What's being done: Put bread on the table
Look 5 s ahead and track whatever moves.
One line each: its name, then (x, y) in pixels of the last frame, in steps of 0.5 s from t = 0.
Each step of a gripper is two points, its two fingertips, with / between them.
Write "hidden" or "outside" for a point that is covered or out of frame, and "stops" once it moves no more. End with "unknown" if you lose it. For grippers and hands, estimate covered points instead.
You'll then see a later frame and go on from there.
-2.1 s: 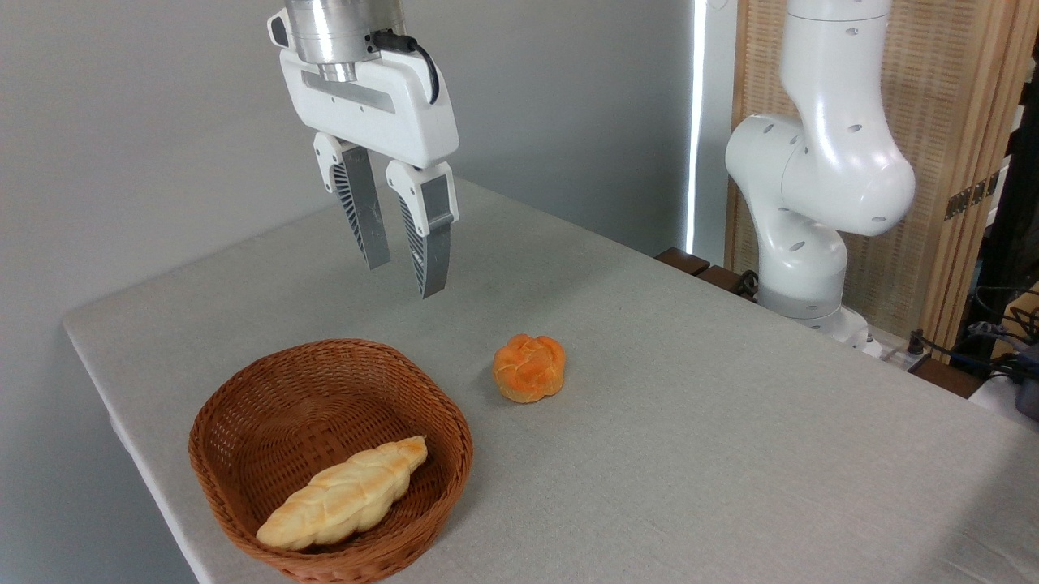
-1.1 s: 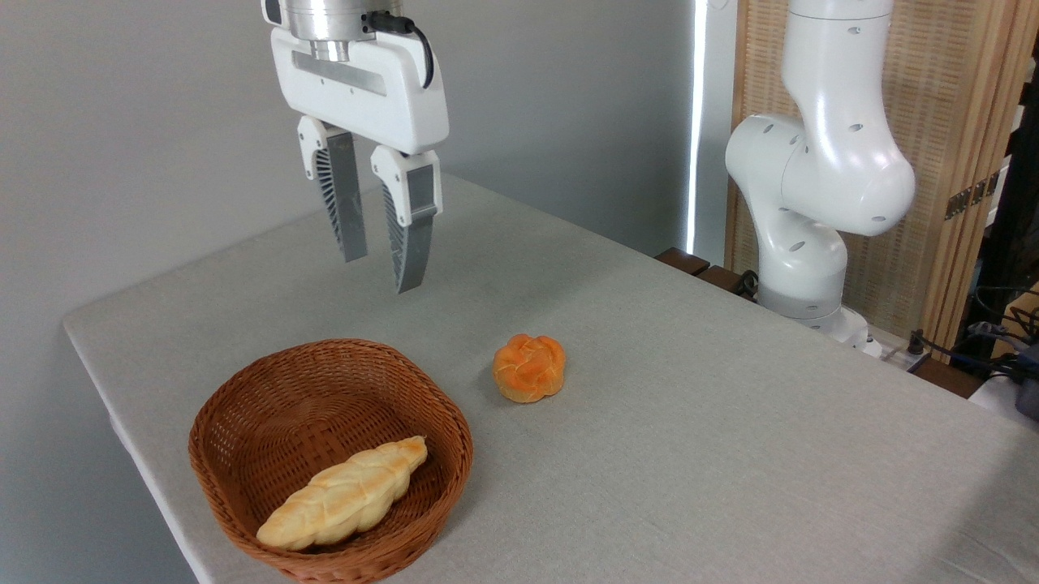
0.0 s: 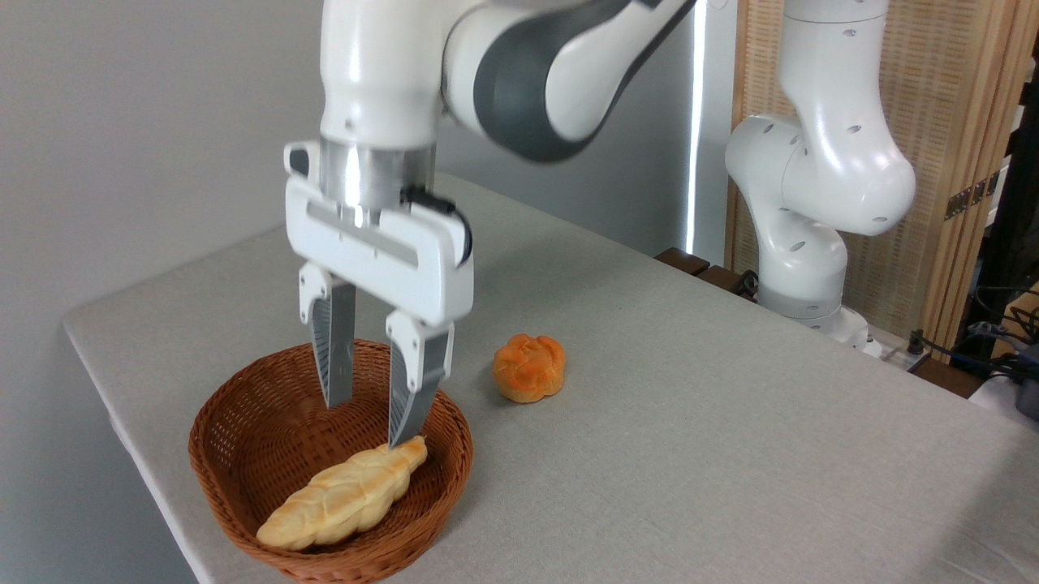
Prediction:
long braided bread loaf: (344, 495) (344, 495) (344, 495) (343, 496) (343, 496) (343, 500) (343, 501) (343, 500) (346, 487) (351, 467) (357, 446)
robot gripper: (339, 402)/(403, 443) (336, 443)/(398, 485) (348, 462)/(408, 502) (351, 477)/(409, 516) (351, 477)/(409, 516) (358, 479)/(396, 507) (361, 481)/(390, 501) (361, 480)/(387, 497) (359, 464)/(381, 479) (358, 440)/(375, 452) (356, 417)/(369, 426)

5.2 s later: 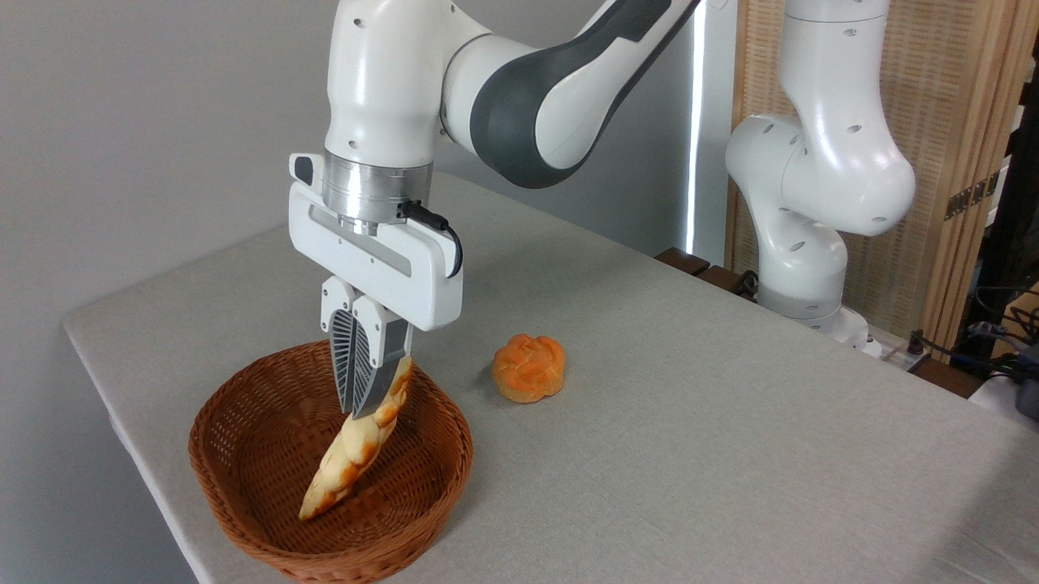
long braided bread loaf: (359, 438) (361, 433) (377, 408) (409, 353) (453, 336) (511, 308) (526, 292) (560, 359) (580, 389) stops
robot gripper: (356, 407)/(367, 415) (356, 404)/(366, 411) (367, 380)/(375, 385) (399, 327)/(406, 332) (445, 308)/(451, 313) (502, 279)/(507, 284) (510, 268)/(511, 273) (506, 272)/(509, 279) (493, 265)/(506, 284) (440, 260)/(474, 288) (384, 261)/(436, 292)

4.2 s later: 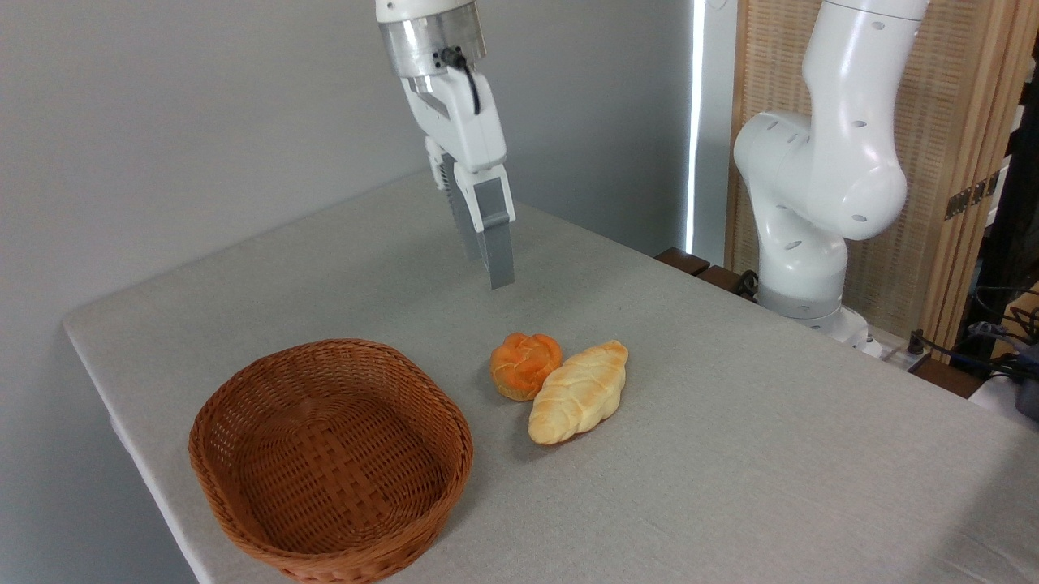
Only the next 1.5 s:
robot gripper: (482, 260)/(503, 286) (411, 260)/(455, 289) (386, 265)/(437, 296) (390, 269)/(440, 301)

